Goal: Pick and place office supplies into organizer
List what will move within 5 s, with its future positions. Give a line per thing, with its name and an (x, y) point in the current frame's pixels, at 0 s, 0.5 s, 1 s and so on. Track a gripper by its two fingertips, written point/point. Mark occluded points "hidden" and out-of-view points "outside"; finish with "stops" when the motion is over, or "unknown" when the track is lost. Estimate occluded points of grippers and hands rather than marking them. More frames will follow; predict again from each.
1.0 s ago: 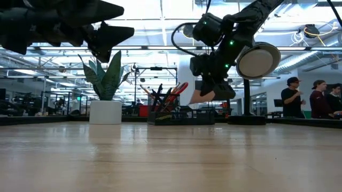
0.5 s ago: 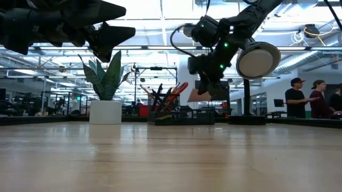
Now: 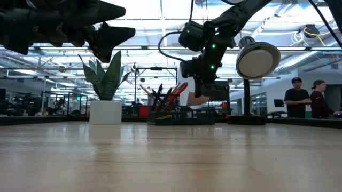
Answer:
pink sticky note: (198, 98) (198, 106) (198, 113) (198, 121) stops
robot's left gripper: (135, 31)/(124, 11) (135, 30)/(123, 10) (135, 29)/(123, 8) (135, 29)/(124, 9) (139, 37)/(134, 22) (140, 67)/(135, 55) (125, 82)/(119, 74) (105, 75)/(98, 67) (102, 61)/(94, 51) (98, 56)/(90, 46) (92, 51)/(84, 40)
robot's right gripper: (198, 96)/(198, 96) (195, 103)/(195, 103) (194, 112)/(193, 108) (202, 113)/(196, 103) (190, 84)/(189, 76) (215, 38)/(200, 53) (275, 35)/(247, 55) (282, 41)/(257, 56) (283, 35)/(259, 51) (291, 27)/(266, 44) (298, 18)/(271, 37)

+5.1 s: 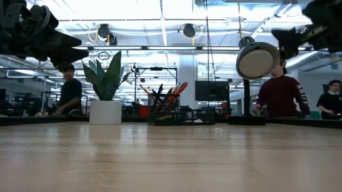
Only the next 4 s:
robot's right gripper: (300, 16)/(272, 35) (295, 31)/(271, 45) (295, 38)/(272, 51) (291, 24)/(269, 41) stops

